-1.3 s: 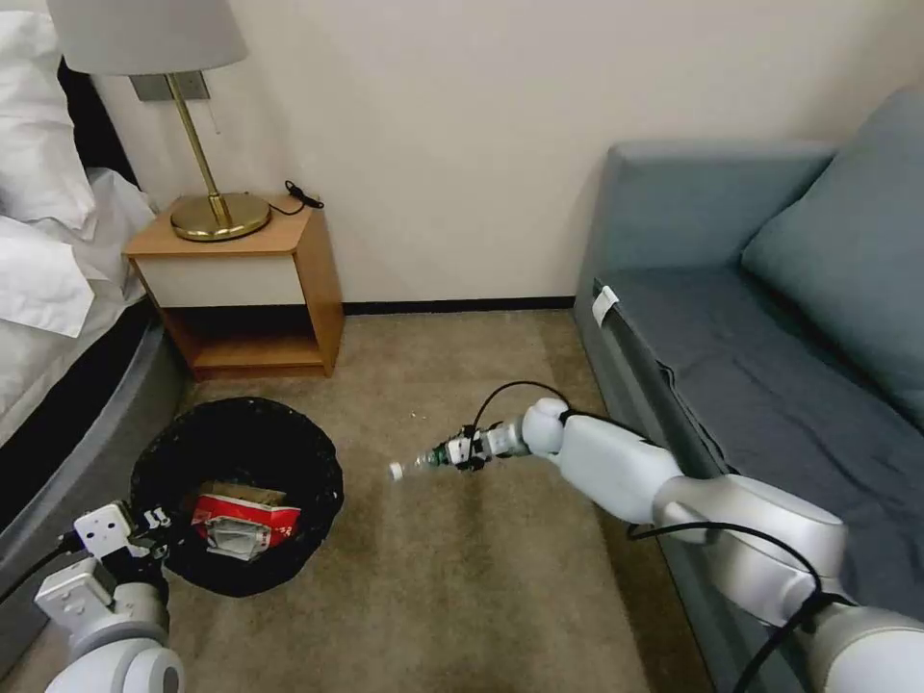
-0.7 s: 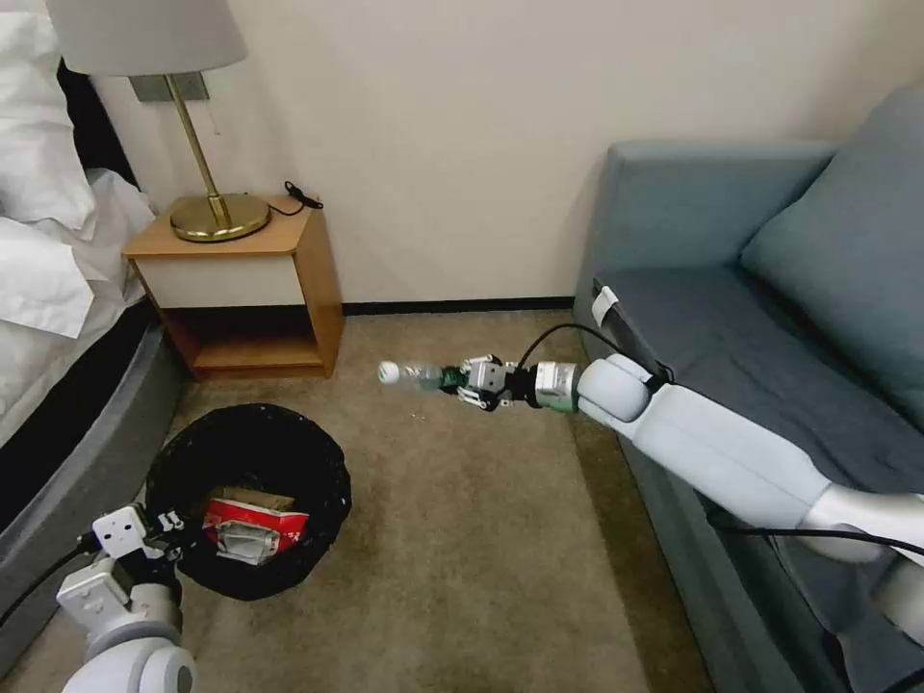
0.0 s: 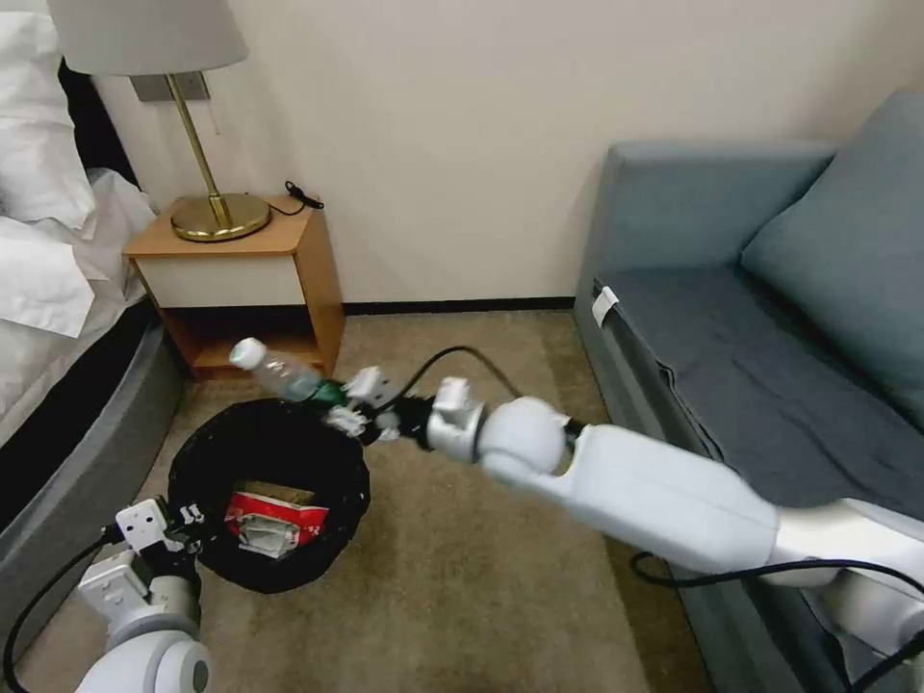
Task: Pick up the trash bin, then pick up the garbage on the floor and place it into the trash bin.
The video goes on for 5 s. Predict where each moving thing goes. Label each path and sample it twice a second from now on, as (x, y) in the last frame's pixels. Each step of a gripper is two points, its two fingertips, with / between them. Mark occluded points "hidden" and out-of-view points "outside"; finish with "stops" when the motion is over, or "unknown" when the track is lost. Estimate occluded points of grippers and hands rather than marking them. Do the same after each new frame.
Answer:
trash bin with black liner: (269, 495) (273, 492) (278, 491) (279, 490) (282, 494) (292, 507) (310, 521) (310, 534) (306, 541) stops
clear plastic bottle with green label: (296, 381) (240, 456) (259, 455) (275, 469) (286, 502) (302, 516) (326, 530) (325, 539) (321, 538) (321, 531) (322, 529)
robot's left gripper: (186, 495)/(188, 494) (194, 492)/(196, 491) (199, 489)/(201, 489) (198, 489)/(200, 489) (202, 496)/(203, 495) (216, 519)/(218, 518) (243, 543)/(244, 542) (244, 555)/(245, 554) (240, 562)/(241, 561) (225, 564)/(243, 547) (197, 564)/(247, 525)
robot's right gripper: (307, 395)/(301, 406) (263, 464)/(256, 476) (286, 459)/(275, 479) (298, 430)/(267, 485) (308, 384)/(274, 437) (375, 342)/(338, 391) (422, 347)/(383, 393) (450, 347)/(408, 391) (459, 351)/(416, 396) stops

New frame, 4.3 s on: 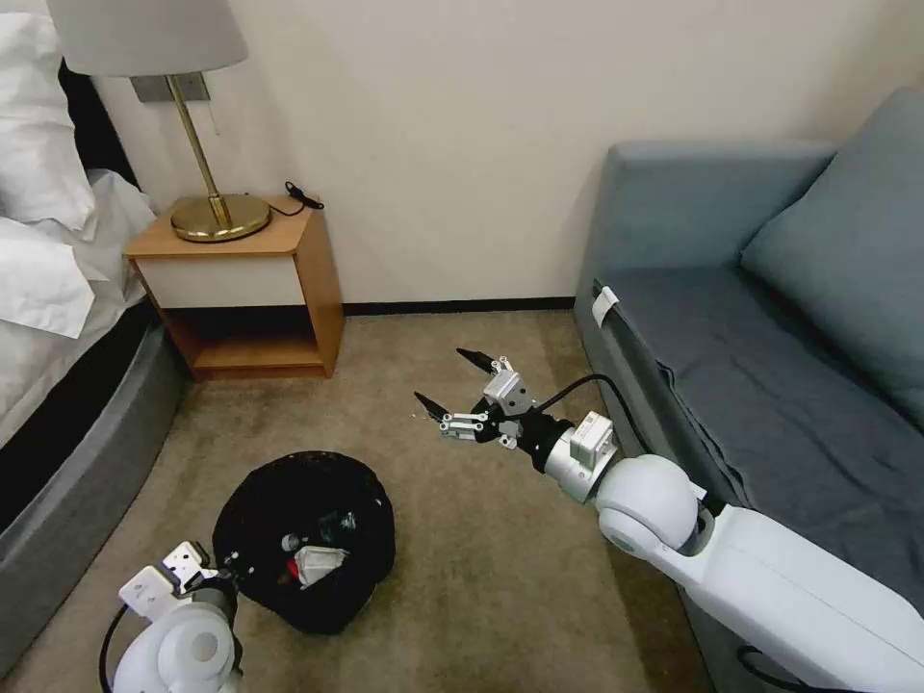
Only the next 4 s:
robot's left gripper: (233, 562)/(239, 556) (210, 570)/(247, 538) (188, 501)/(251, 473) (190, 456)/(264, 448) (219, 431)/(298, 437) (230, 425)/(309, 433) (227, 430)/(306, 434) (232, 429)/(309, 432) (241, 429)/(316, 432)
robot's right gripper: (464, 354)/(421, 398) (465, 356)/(422, 399) (494, 340)/(439, 378) (566, 314)/(501, 337) (641, 326)/(566, 330) (684, 356)/(600, 357) (672, 374)/(590, 374) (668, 381)/(588, 382) (665, 386)/(586, 386)

